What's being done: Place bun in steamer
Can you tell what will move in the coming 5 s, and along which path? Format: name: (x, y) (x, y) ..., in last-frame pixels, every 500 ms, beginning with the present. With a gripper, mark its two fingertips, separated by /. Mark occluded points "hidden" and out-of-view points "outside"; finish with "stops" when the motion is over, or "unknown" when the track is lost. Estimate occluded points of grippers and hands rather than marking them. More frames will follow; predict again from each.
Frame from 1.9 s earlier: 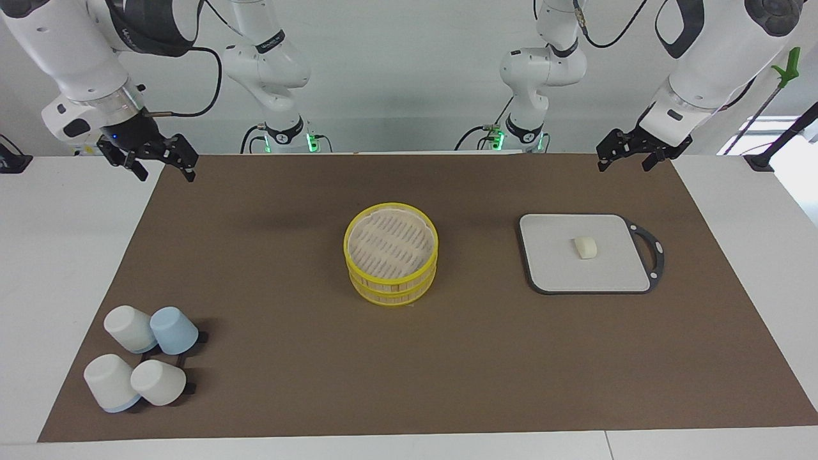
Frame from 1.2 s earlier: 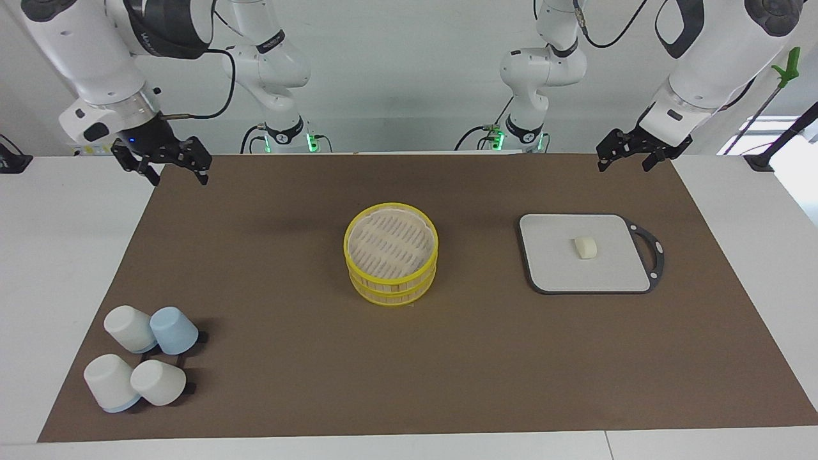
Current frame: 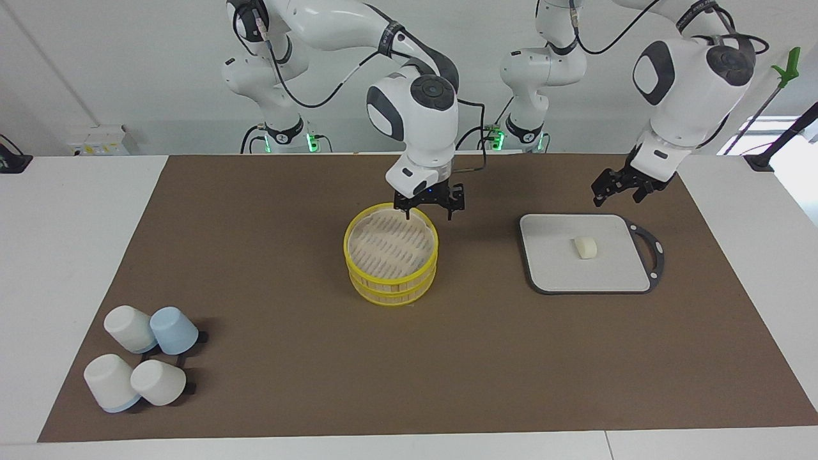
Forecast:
yellow-rimmed bamboo steamer lid: (391, 247) (391, 247) (391, 247) (390, 246) (351, 243) (256, 249) (173, 271) (162, 277) (163, 277) (166, 277) (170, 277)
small white bun: (585, 248) (585, 248) (585, 248) (586, 248) (588, 247) (551, 245) (433, 245) (399, 253) (395, 257) (391, 250) (390, 249)
robot's left gripper: (599, 203)/(635, 199) (579, 239)/(611, 234) (577, 252)/(607, 247) (574, 252)/(600, 248) (582, 252)/(589, 251) (556, 249)/(564, 247) (424, 243)/(433, 240) (389, 259)/(398, 256) (387, 258)/(395, 255) (379, 254)/(399, 248) (394, 261)/(427, 248)
robot's right gripper: (408, 218)/(446, 218) (418, 230)/(454, 230) (418, 233)/(451, 236) (430, 237)/(437, 238) (416, 233)/(419, 233) (295, 241)/(299, 240) (225, 252)/(230, 251) (223, 253)/(228, 252) (226, 252)/(230, 251) stops

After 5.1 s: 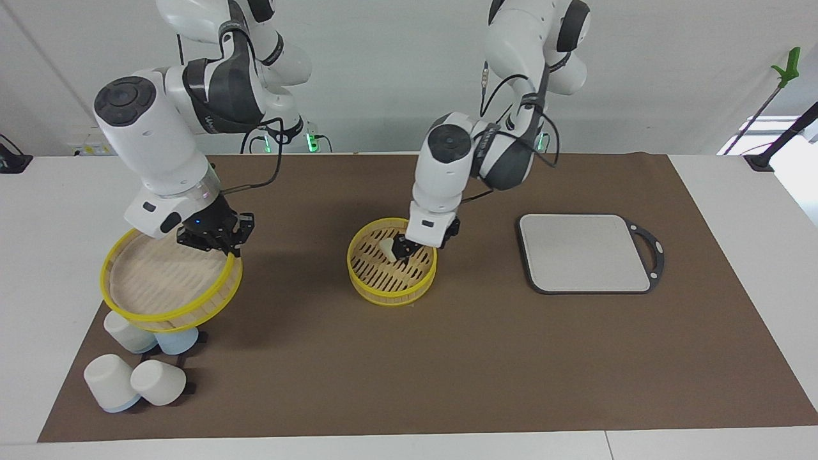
yellow-rimmed bamboo steamer lid: (171, 277) (286, 251) (361, 230) (381, 237) (388, 241) stops
robot's left gripper: (411, 262)/(444, 247) (530, 261)/(556, 240) (607, 238)/(634, 220) (606, 218)/(642, 207) (603, 190)/(644, 184) (607, 167)/(646, 164) (611, 174)/(651, 171) (607, 175)/(647, 173) stops
robot's right gripper: (235, 256)/(239, 255) (339, 244)/(343, 244) (409, 231)/(412, 231) (430, 240)/(433, 240) (433, 246)/(436, 246) (433, 247)/(436, 248) stops

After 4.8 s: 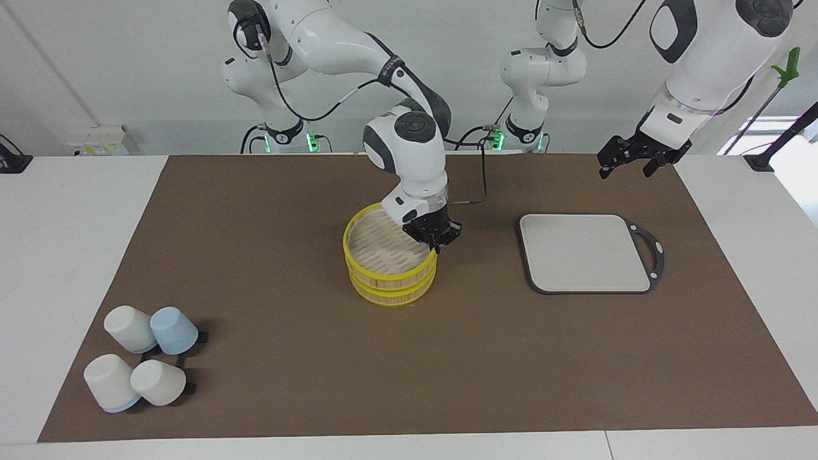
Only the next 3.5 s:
robot's right gripper: (433, 253)/(437, 253) (433, 253)/(437, 253) (434, 253)/(437, 254) (434, 254)/(437, 255) (406, 248)/(436, 251) (289, 222)/(334, 214) (220, 193)/(266, 185) (176, 191)/(222, 188)

